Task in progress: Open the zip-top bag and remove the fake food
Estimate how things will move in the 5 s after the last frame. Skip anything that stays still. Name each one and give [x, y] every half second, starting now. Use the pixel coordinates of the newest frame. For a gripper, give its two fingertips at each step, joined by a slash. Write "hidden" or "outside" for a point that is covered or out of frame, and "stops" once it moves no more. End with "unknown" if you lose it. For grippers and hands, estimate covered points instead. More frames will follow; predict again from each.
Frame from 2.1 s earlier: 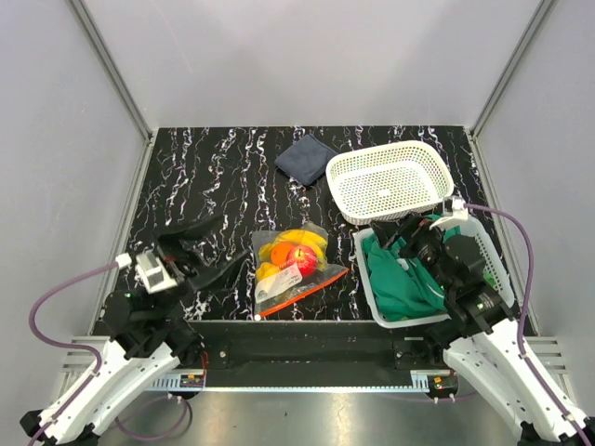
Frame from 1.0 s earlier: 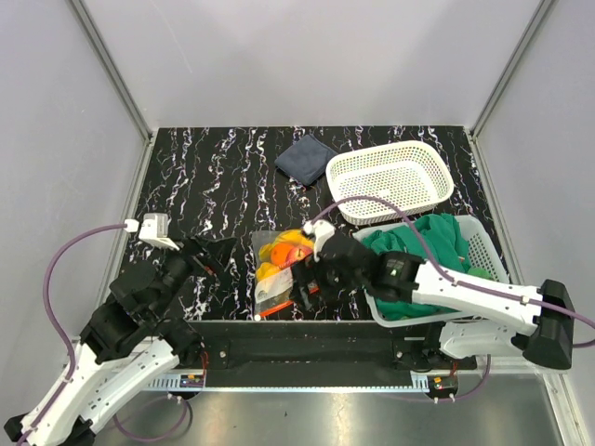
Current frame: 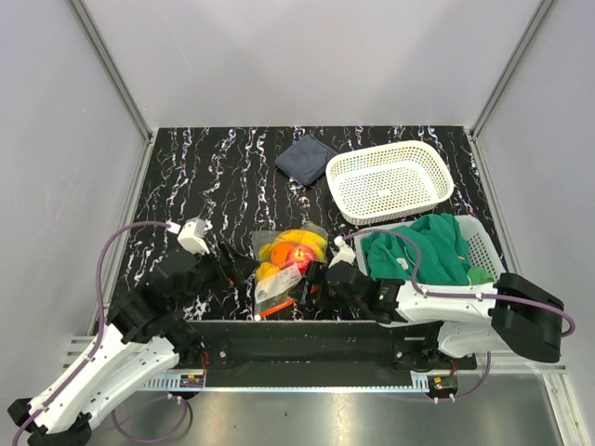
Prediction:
clear zip-top bag: [292, 269] [283, 257] [279, 241] [277, 238] [277, 239] [276, 239] [275, 242] [274, 247] [276, 256] [281, 272] [279, 268]
red apple: [301, 261] [294, 248] [288, 226] [284, 219] [283, 218] [282, 218] [280, 221] [278, 228] [278, 238] [280, 249] [284, 247]
dark purple round fruit: hidden hidden hidden [291, 246] [292, 247] [293, 244] [291, 243] [291, 244] [293, 252] [298, 262] [298, 262]
yellow bell pepper: [269, 275] [270, 272] [264, 257] [263, 255] [265, 257] [263, 257] [261, 262] [261, 270] [262, 276] [264, 284] [259, 274]
orange fruit: [284, 255] [278, 246] [276, 237] [279, 239] [278, 242] [276, 242] [274, 247] [274, 254] [274, 263] [278, 276] [275, 270]
yellow banana bunch: [297, 243] [294, 238] hidden hidden hidden hidden hidden [285, 248] [288, 254] [292, 278] [289, 278]
robot's left gripper: [234, 266]/[257, 262] [261, 264]/[275, 264] [269, 240]/[281, 246] [269, 244]/[282, 256] [261, 244]/[274, 254] [263, 246]/[263, 246] [267, 245]/[267, 245] [268, 248]/[268, 248] [270, 251]/[270, 251] [270, 250]/[270, 250] [234, 224]/[260, 243]
robot's right gripper: [290, 292]/[311, 296] [290, 278]/[290, 278] [282, 250]/[282, 250] [279, 238]/[279, 238] [277, 236]/[277, 236] [283, 228]/[296, 229] [288, 241]/[294, 219] [281, 257]/[277, 233] [277, 249]/[272, 224] [273, 249]/[270, 235] [278, 249]/[278, 249]

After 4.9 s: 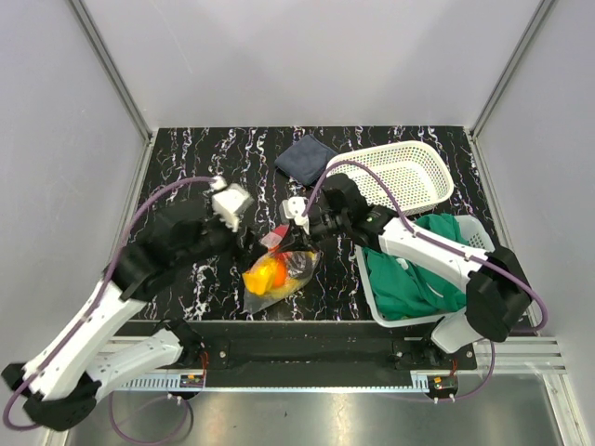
clear zip-top bag: [279, 271] [281, 260] [280, 258] [280, 257] [278, 266] [280, 272] [281, 272] [280, 272] stops
red apple: [282, 247] [289, 248] [291, 248] [292, 249] [292, 260] stops
dark purple round fruit: [297, 262] [298, 262] [295, 264] [294, 265] [276, 279] [272, 285] stops
yellow bell pepper: [259, 278] [256, 261] [255, 255] [256, 252] [258, 256] [262, 260] [264, 262] [264, 263] [262, 261] [261, 260] [257, 259]
orange fruit: [275, 272] [274, 264] [272, 263] [272, 261] [265, 265] [267, 266] stops
yellow banana bunch: [288, 281] [290, 272] [289, 272] [288, 273] [278, 279] [276, 281] stops
robot's left gripper: [244, 228]/[267, 247] [222, 237]/[250, 246] [239, 237]/[253, 240] [241, 229]/[255, 233] [256, 232]/[256, 232] [264, 239]/[264, 239] [256, 241]/[262, 244] [259, 236]/[264, 239] [262, 238]/[262, 238] [263, 238]/[263, 238] [255, 238]/[255, 238]
robot's right gripper: [277, 249]/[277, 249] [277, 235]/[277, 235] [277, 230]/[277, 230] [279, 231]/[279, 231] [279, 245]/[282, 238] [268, 240]/[270, 230] [265, 241]/[265, 241] [266, 242]/[266, 242] [264, 242]/[265, 236] [257, 237]/[260, 230] [262, 237]/[262, 237]

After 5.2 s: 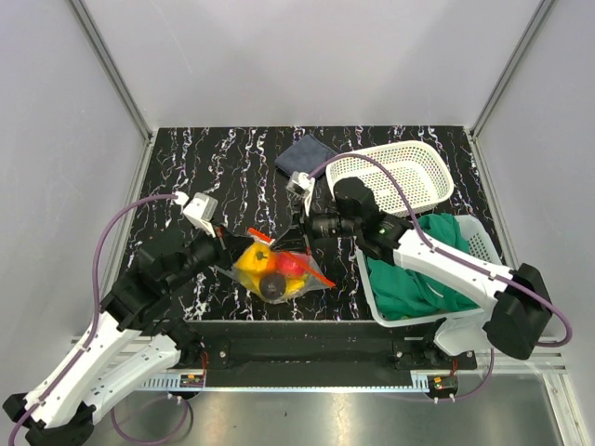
clear zip-top bag: [275, 269] [269, 264] [260, 258] [230, 252] [233, 258] [248, 261] [259, 263] [253, 258] [249, 252] stops
red apple: [292, 264] [286, 259] [277, 253] [238, 232] [241, 233] [257, 238] [271, 249] [267, 257] [261, 259] stops
dark purple round fruit: [272, 286] [265, 281] [256, 275] [242, 261] [253, 258] [265, 266] [266, 275] [248, 275] [236, 271] stops
yellow bell pepper: [255, 258] [245, 252] [235, 248] [219, 252] [228, 259] [237, 262] [240, 261] [236, 247] [236, 231] stops
orange fruit: [270, 265] [263, 261] [258, 257] hidden hidden hidden hidden hidden [248, 250] stops
yellow banana bunch: [273, 282] [269, 281] [261, 279] [222, 270] [229, 277] [243, 279] [252, 281] [248, 283] stops
robot's left gripper: [252, 237]/[252, 237] [228, 226]/[228, 226] [224, 223]/[224, 223] [224, 225]/[224, 225] [231, 228]/[231, 228] [239, 232]/[239, 232] [241, 235]/[241, 235] [221, 228]/[240, 230] [212, 242]/[239, 240] [221, 242]/[244, 239] [227, 235]/[227, 235]
robot's right gripper: [272, 245]/[272, 245] [312, 274]/[312, 274] [314, 280]/[324, 270] [278, 243]/[289, 227] [266, 231]/[275, 216] [269, 224]/[274, 206] [271, 245]/[271, 232] [268, 242]/[268, 242] [260, 230]/[260, 230] [258, 230]/[258, 230] [270, 232]/[270, 232]

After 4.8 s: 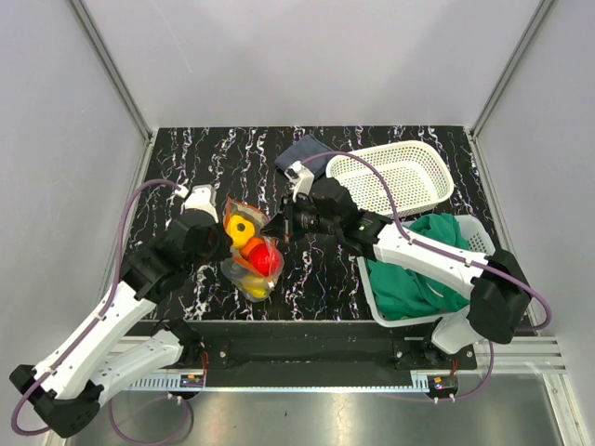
clear zip-top bag: [252, 251] [250, 256] [252, 259] [254, 262] stops
red apple: [264, 259] [259, 268] [263, 271] [267, 275] [271, 278] [270, 273] [269, 269] [298, 225] [342, 186] [364, 184] [364, 189]
yellow bell pepper: [240, 230] [240, 236] [248, 237] [256, 239] [263, 240] [262, 240] [261, 241] [261, 244] stops
orange fruit: [253, 248] [250, 255] hidden hidden hidden hidden [258, 263] [256, 264] stops
yellow banana bunch: [253, 285] [235, 285] [236, 284] [238, 283] [238, 282] [235, 281] [233, 281] stops
robot's left gripper: [230, 239]/[230, 239] [233, 235]/[233, 235] [244, 235]/[244, 235] [250, 231]/[250, 231] [260, 234]/[260, 234] [264, 241]/[264, 241] [260, 240]/[260, 240] [254, 241]/[254, 241] stops
robot's right gripper: [262, 231]/[262, 231] [279, 235]/[282, 233] [272, 246]/[277, 241] [266, 267]/[270, 265] [262, 276]/[282, 267] [261, 283]/[284, 274] [264, 278]/[283, 270] [275, 238]/[295, 229] [347, 173]/[369, 173] [356, 179]/[382, 180] [336, 185]/[365, 186]

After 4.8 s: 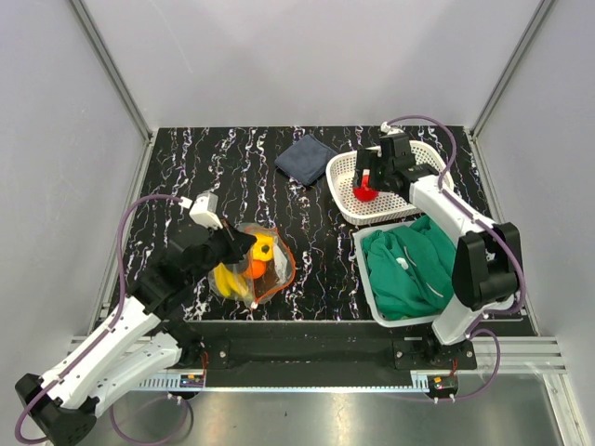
clear zip-top bag: [253, 265] [253, 265] [253, 265] [252, 264] [251, 264] [248, 264] [246, 264] [245, 263] [250, 263] [257, 263] [270, 281]
dark purple round fruit: hidden hidden hidden hidden hidden hidden hidden hidden [243, 264] [248, 270] [268, 289]
yellow bell pepper: [261, 246] [263, 246] [262, 244] [257, 239] [255, 236] [255, 235] [251, 235] [249, 234] [250, 234] [254, 235] [259, 265]
orange fruit: [255, 268] [255, 268] [256, 268] [256, 266] [256, 263] [253, 263] [249, 262] [249, 262] [256, 263] [270, 265] [287, 278]
yellow banana bunch: [230, 282] [230, 282] [231, 282] [234, 282] [236, 281] [235, 281] [232, 283] [230, 283] [234, 282] [244, 284] [270, 306]
robot's left gripper: [254, 237]/[254, 237] [255, 236]/[255, 236] [256, 235]/[256, 235] [262, 237]/[262, 237] [260, 236]/[260, 236] [261, 237]/[261, 237] [257, 236]/[257, 236] [258, 236]/[258, 236] [260, 232]/[260, 232] [270, 245]/[270, 245] [282, 252]/[282, 252]
robot's right gripper: [356, 182]/[384, 185] [298, 225]/[322, 222] [265, 270]/[272, 268] [256, 254]/[268, 251] [256, 250]/[281, 244] [248, 253]/[269, 244] [240, 253]/[258, 242] [240, 252]/[253, 242] [243, 247]/[247, 243] [248, 253]/[261, 243] [251, 280]/[263, 270]

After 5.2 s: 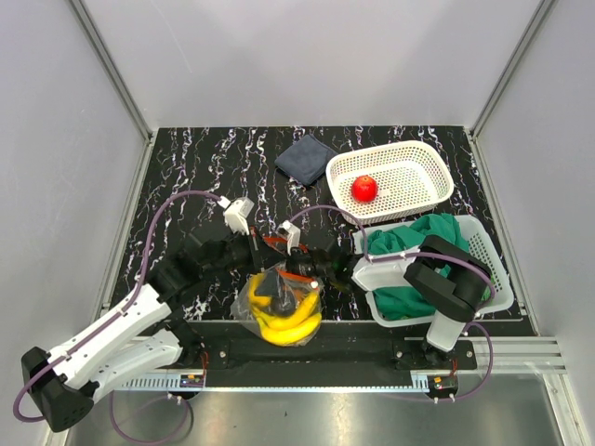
clear zip-top bag: [279, 296] [274, 268] [281, 269] [280, 268] [273, 273] stops
dark purple round fruit: [281, 301] [273, 277] [265, 278] [262, 277] [257, 276] [256, 273] [258, 272] [272, 262] [325, 207] [364, 190] [362, 203]
yellow bell pepper: [261, 290] [258, 262] [267, 251] stops
orange fruit: [297, 288] [291, 263] [287, 267] [291, 271] [283, 279] [282, 277] [284, 277] [284, 274] stops
yellow banana bunch: [287, 323] [280, 292] [282, 295] [280, 296] [267, 301] [266, 298] stops
robot's left gripper: [283, 255]/[283, 255] [279, 245]/[279, 245] [268, 253]/[268, 253] [268, 248]/[268, 248] [272, 246]/[272, 246] [271, 242]/[271, 242] [268, 241]/[268, 241] [260, 246]/[260, 246] [258, 248]/[258, 248] stops
robot's right gripper: [256, 292]/[270, 282] [255, 255]/[279, 246] [275, 244]/[286, 239] [263, 273]/[275, 266] [255, 283]/[269, 275] [250, 273]/[267, 265] [251, 270]/[262, 265] [267, 260]/[281, 253] [307, 204]/[325, 197] [362, 189]/[380, 189] [356, 203]/[386, 202]

